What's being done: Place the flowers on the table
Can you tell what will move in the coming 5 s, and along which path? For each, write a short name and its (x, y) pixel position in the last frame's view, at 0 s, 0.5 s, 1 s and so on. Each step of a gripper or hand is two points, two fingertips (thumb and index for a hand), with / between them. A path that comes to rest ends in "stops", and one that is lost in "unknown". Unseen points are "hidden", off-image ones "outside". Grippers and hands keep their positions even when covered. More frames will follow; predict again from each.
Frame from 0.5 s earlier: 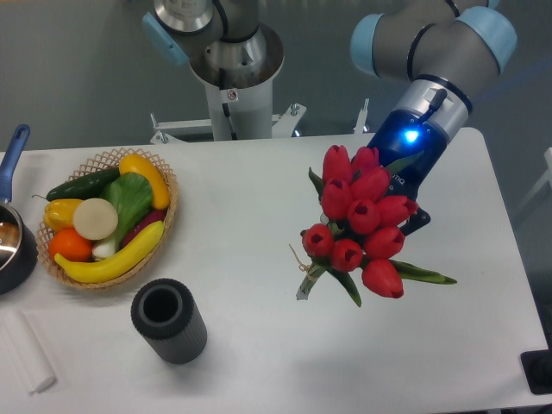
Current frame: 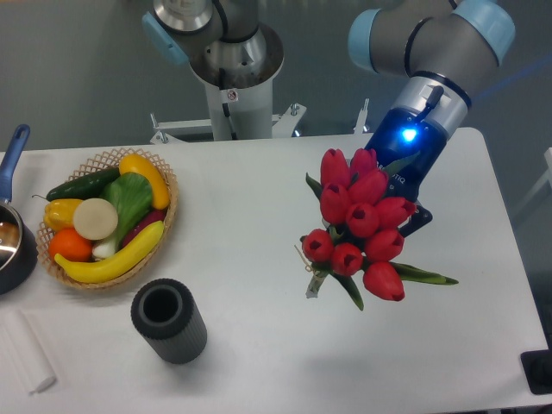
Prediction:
red tulip bouquet: (361, 228) (349, 243) (338, 257) (326, 273) (313, 290) (299, 307) (294, 316) (293, 321) stops
dark ribbed cylindrical vase: (169, 321) (169, 321) (169, 321) (169, 321) (169, 321) (169, 321) (162, 316) (152, 310) stops
human hand: outside outside outside outside outside (161, 405)/(183, 396) (150, 394)/(172, 380) (132, 376)/(157, 356) outside outside outside
gripper: (348, 267)/(320, 249) (363, 259)/(334, 245) (361, 270)/(333, 259) (350, 276)/(326, 266) (328, 294)/(310, 281) (309, 313)/(294, 298) (307, 316)/(293, 302) (313, 320)/(297, 303) (329, 324)/(296, 291) (361, 283)/(318, 255) (401, 222)/(359, 192)

